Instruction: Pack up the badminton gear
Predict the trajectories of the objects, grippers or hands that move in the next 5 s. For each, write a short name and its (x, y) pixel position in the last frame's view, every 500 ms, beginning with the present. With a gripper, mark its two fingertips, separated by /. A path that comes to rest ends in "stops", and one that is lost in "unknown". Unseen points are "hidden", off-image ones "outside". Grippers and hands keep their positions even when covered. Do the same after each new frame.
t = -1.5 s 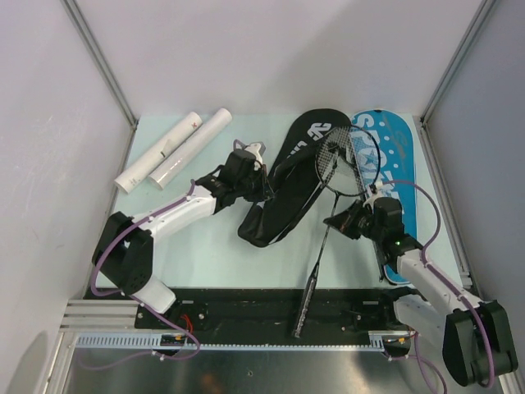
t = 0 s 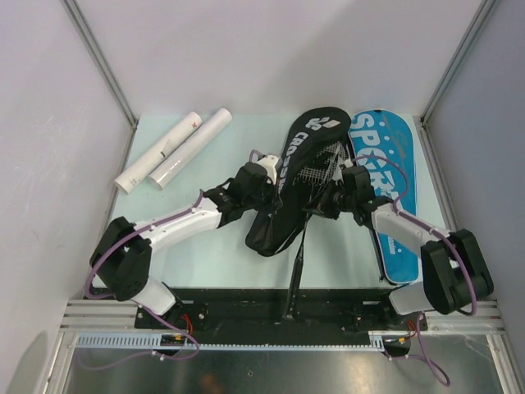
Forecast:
black racket bag: (301, 176) (299, 179) (298, 182) (295, 185) (293, 186) (294, 182) (282, 181) (277, 180) (275, 179) (274, 178) (274, 183)
black badminton racket: (310, 209) (307, 199) (303, 189) (300, 184) (301, 184) (301, 176) (288, 176) (285, 174) (282, 174) (281, 174) hidden
robot's left gripper: (281, 204)/(281, 204) (285, 215)/(285, 215) (284, 214)/(284, 214) (289, 218)/(289, 218) (289, 221)/(289, 221) (290, 221)/(290, 221) (289, 222)/(289, 222) (289, 226)/(289, 226) (279, 234)/(298, 239) (273, 247)/(297, 252) (283, 244)/(306, 250)
robot's right gripper: (305, 208)/(305, 208) (311, 178)/(311, 178) (304, 173)/(304, 173) (297, 172)/(306, 179) (295, 219)/(306, 223) (294, 219)/(298, 221) (280, 220)/(285, 221) (289, 221)/(294, 221) (285, 219)/(290, 220) (281, 219)/(286, 220) (278, 216)/(294, 221)

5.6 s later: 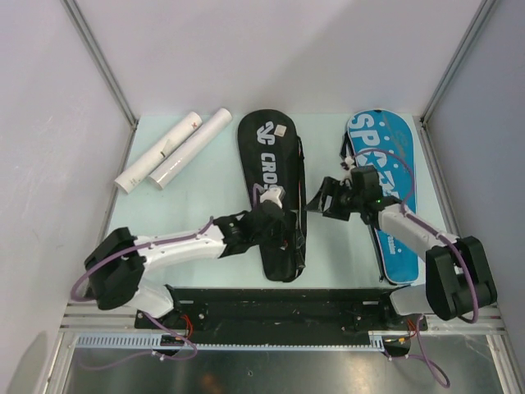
black racket bag: (274, 185) (273, 185) (271, 187) (275, 188) (286, 192) (295, 198) (293, 203) (293, 209) stops
robot's left gripper: (277, 237)/(303, 239) (271, 242)/(298, 244) (276, 246)/(292, 247) (267, 248)/(284, 250) (278, 220)/(304, 234) (280, 194)/(301, 208) (293, 201)/(293, 201) (292, 208)/(292, 208) (287, 214)/(287, 214) stops
robot's right gripper: (306, 208)/(322, 214) (308, 183)/(319, 190) (289, 171)/(301, 176) (290, 173)/(290, 174) (302, 166)/(302, 166) (306, 175)/(306, 175) (307, 168)/(322, 180) (331, 172)/(350, 177) (349, 150)/(358, 160) (351, 162)/(353, 164) (346, 157)/(349, 160)

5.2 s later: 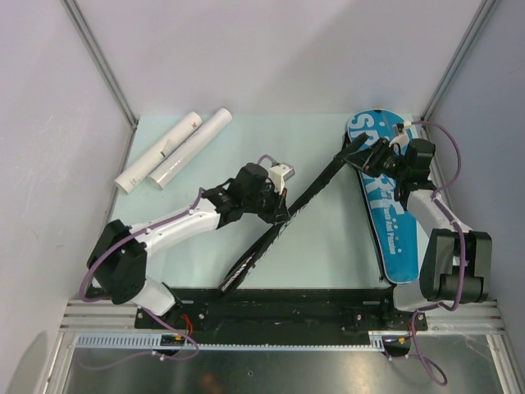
robot's left gripper: (290, 218)/(290, 218) (290, 218)/(290, 218) (290, 219)/(290, 219) (290, 221)/(290, 221) (291, 219)/(291, 219) (293, 219)/(293, 219) (294, 218)/(294, 218) (290, 215)/(298, 219) (264, 224)/(275, 230) (253, 248)/(266, 252) (262, 248)/(267, 249)
robot's right gripper: (345, 157)/(346, 159) (337, 160)/(339, 161) (338, 163)/(338, 163) (322, 177)/(322, 177) (303, 197)/(303, 197) (309, 211)/(313, 213) (308, 208)/(318, 214) (310, 201)/(313, 204) (310, 198)/(310, 198) (307, 198)/(307, 198) (299, 211)/(314, 215)

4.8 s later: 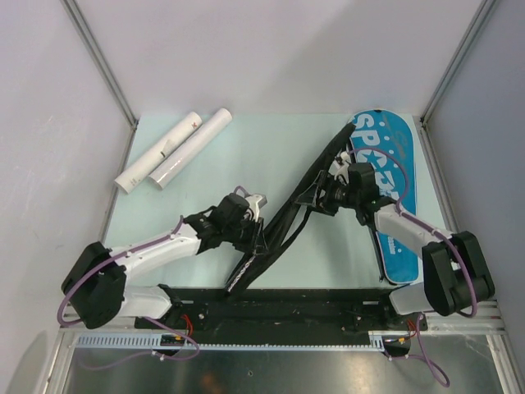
black racket bag: (292, 208) (293, 207) (294, 206) (296, 206) (297, 206) (297, 200) (299, 201) (305, 197) stops
robot's left gripper: (262, 249)/(266, 250) (264, 248)/(268, 249) (264, 247)/(269, 248) (256, 245)/(270, 247) (256, 252)/(267, 254) (258, 245)/(259, 245) (261, 246)/(261, 246) (267, 239)/(267, 239) (267, 239)/(267, 239) (267, 241)/(267, 241) (274, 228)/(292, 238)
robot's right gripper: (296, 200)/(307, 206) (290, 226)/(306, 226) (275, 231)/(284, 235) (282, 233)/(282, 233) (284, 231)/(284, 231) (283, 227)/(283, 227) (282, 228)/(282, 228) (292, 222)/(300, 226) (308, 182)/(318, 192) (317, 181)/(322, 187) (319, 183)/(319, 183)

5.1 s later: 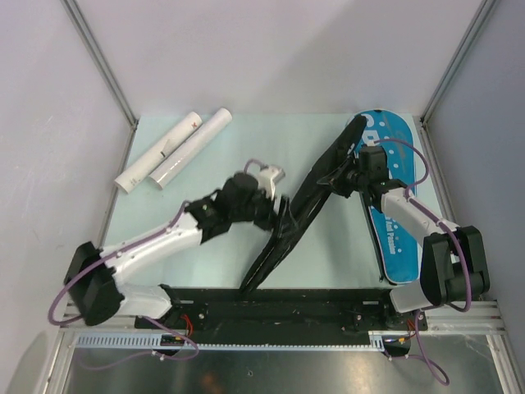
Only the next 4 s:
black racket bag: (305, 201) (305, 202) (304, 202) (304, 202) (304, 202) (304, 199) (304, 190) (306, 182) (306, 180)
robot's left gripper: (279, 218)/(296, 227) (307, 190)/(315, 195) (311, 195)/(315, 198) (309, 199)/(312, 202) (310, 200)/(310, 200) (305, 200)/(305, 200) (277, 236)/(278, 237) (259, 268)/(260, 268) (259, 270)/(260, 270)
robot's right gripper: (319, 183)/(319, 183) (316, 183)/(316, 183) (315, 181)/(315, 181) (315, 181)/(315, 181) (315, 181)/(315, 181) (315, 180)/(315, 180) (314, 168)/(314, 168) (317, 161)/(317, 161) (317, 160)/(317, 160)

